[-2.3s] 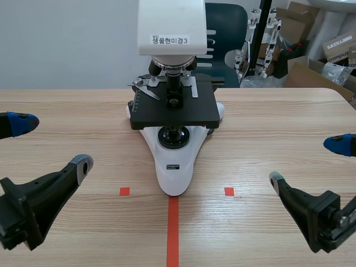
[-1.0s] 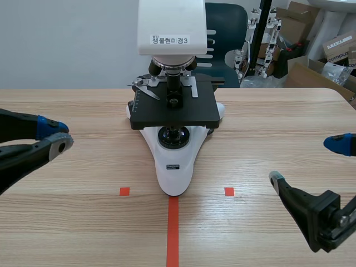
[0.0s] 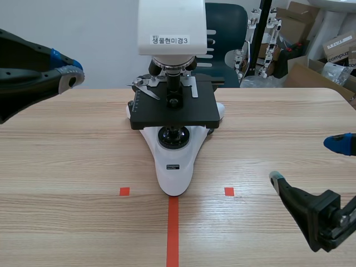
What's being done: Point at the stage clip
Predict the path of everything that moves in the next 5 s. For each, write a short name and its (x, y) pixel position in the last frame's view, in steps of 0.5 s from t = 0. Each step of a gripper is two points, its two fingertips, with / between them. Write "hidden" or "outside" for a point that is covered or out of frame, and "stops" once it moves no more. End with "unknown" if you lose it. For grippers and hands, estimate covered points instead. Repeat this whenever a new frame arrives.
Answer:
robot's left gripper: (77, 70)/(77, 70) (66, 71)/(66, 71) (91, 77)/(91, 77) (130, 82)/(130, 82) (121, 76)/(121, 76) (122, 74)/(122, 74) (124, 81)/(124, 81) stops

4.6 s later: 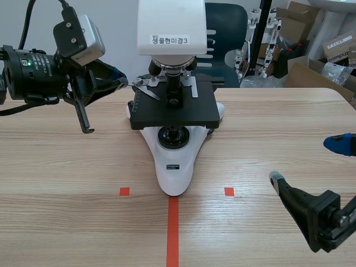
robot's left gripper: (124, 81)/(124, 81) (123, 82)/(123, 82) (123, 83)/(123, 83) (123, 83)/(123, 83) (123, 83)/(123, 83) (123, 83)/(123, 83) (123, 83)/(123, 83) (122, 83)/(122, 83) (77, 36)/(106, 78) (26, 47)/(58, 81) (23, 113)/(57, 145)

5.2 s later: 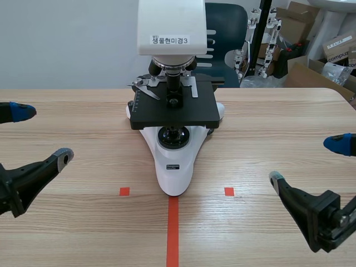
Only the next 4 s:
robot's left gripper: (31, 114)/(65, 149) (41, 78)/(83, 119) (56, 73)/(106, 115) (66, 65)/(120, 103) (63, 72)/(120, 110) (59, 69)/(117, 107) stops

